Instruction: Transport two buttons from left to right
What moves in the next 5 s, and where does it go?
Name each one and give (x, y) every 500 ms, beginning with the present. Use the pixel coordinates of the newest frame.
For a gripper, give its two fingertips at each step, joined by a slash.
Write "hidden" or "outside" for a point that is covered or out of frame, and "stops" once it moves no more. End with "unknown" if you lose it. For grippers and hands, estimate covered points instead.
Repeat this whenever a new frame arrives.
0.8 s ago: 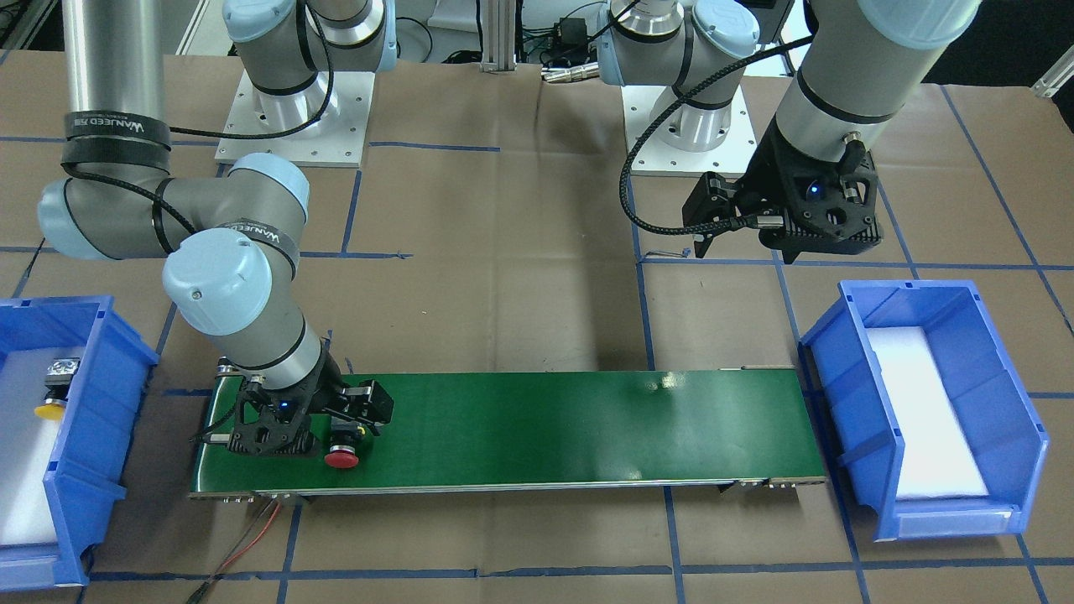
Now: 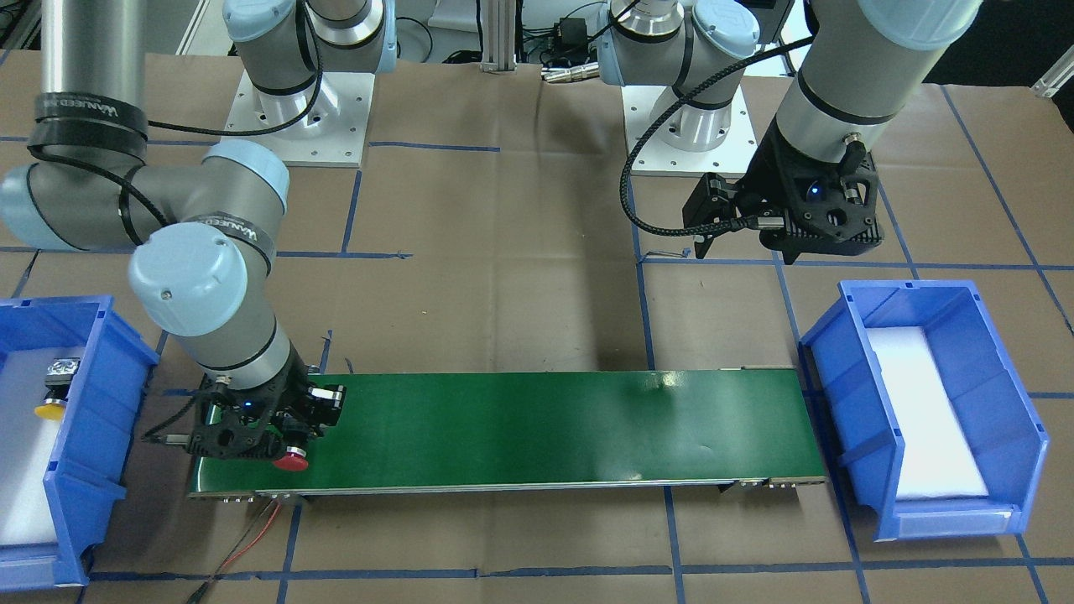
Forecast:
red push button: (294, 448) hidden hidden hidden hidden hidden (20, 483) stops
robot's right gripper: (322, 427)/(291, 425) (142, 418)/(104, 417) outside outside (27, 468)/outside (49, 468)/(6, 472) (53, 466)/outside (11, 448)/outside outside (138, 320)/(46, 306) (311, 273)/(223, 269)

